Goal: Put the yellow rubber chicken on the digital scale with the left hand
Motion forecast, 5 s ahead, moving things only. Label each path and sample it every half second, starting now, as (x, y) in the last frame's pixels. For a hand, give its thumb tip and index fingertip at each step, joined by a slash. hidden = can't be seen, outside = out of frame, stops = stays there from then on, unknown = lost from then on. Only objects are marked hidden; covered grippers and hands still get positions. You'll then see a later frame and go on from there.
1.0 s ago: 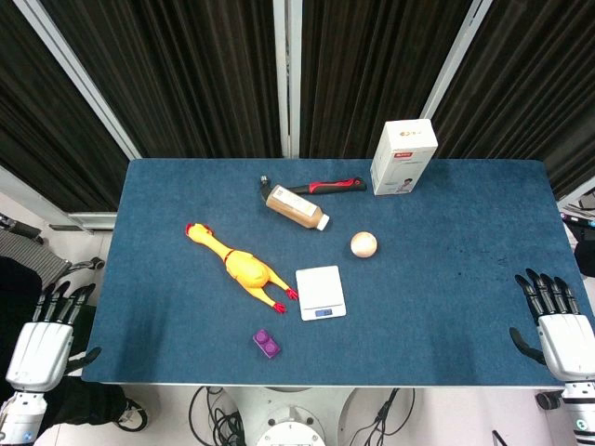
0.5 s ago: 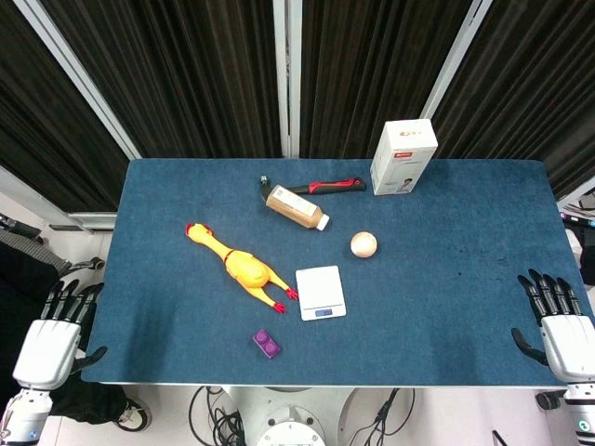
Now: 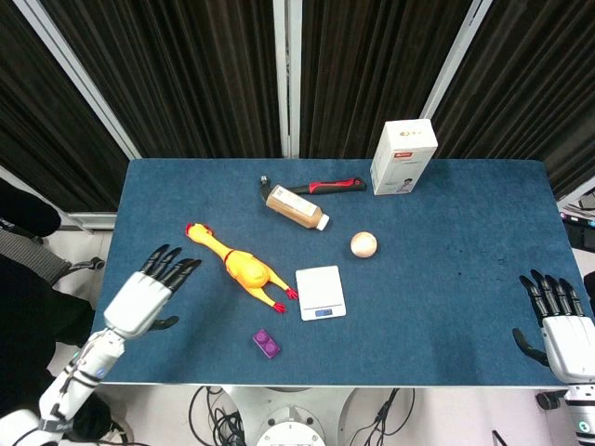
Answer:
yellow rubber chicken: (243, 266) (243, 266) (243, 266) (237, 269) (249, 260) (287, 281) (314, 284) (322, 282) stops
left robot hand: (178, 318)/(202, 260) (237, 296)/(269, 245) (238, 294)/(273, 247) (232, 289)/(254, 257) (244, 282)/(263, 249) (282, 303)/(307, 271) (310, 304)/(335, 273) (319, 303)/(343, 271) (322, 305)/(349, 274) (317, 303)/(350, 265) (257, 296)/(281, 252)
right robot hand: (515, 329)/(521, 276) (528, 330)/(537, 277) (533, 332)/(543, 278) (530, 332)/(538, 279) (528, 331)/(535, 278) (529, 334)/(536, 281) (533, 334)/(542, 282) (535, 333)/(545, 281) (539, 334)/(548, 282) (540, 334)/(549, 281) (533, 333)/(542, 280)

